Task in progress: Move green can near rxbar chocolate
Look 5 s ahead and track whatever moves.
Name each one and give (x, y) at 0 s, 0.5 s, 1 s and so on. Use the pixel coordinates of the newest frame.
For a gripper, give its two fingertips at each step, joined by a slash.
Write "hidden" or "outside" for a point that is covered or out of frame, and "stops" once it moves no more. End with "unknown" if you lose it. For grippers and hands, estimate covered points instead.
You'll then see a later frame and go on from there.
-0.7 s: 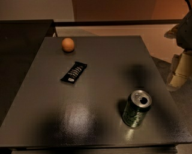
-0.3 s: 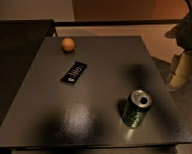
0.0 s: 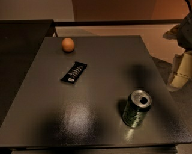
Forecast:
green soda can: (137, 109) (137, 109) (137, 109) (137, 109) (137, 109) (137, 109) (135, 107) (133, 102) (130, 93) (115, 79) (102, 72)
robot gripper: (163, 37)/(170, 90) (161, 43)/(175, 100) (153, 51)/(173, 113) (138, 62)/(160, 126) (128, 70)/(151, 134) (127, 74)/(148, 133) (127, 83)/(141, 123) (126, 87)/(133, 110) (124, 76)/(128, 100) (111, 62)/(111, 84) (100, 56)/(96, 75)

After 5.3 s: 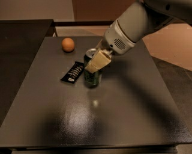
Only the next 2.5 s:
green soda can: (93, 67) (90, 66) (87, 65) (88, 67) (89, 68) (90, 68)
robot gripper: (92, 53)/(85, 69) (88, 52)/(82, 68) (85, 52)/(79, 66) (86, 54)/(80, 69) (88, 55)/(81, 70) (88, 56)/(82, 71)

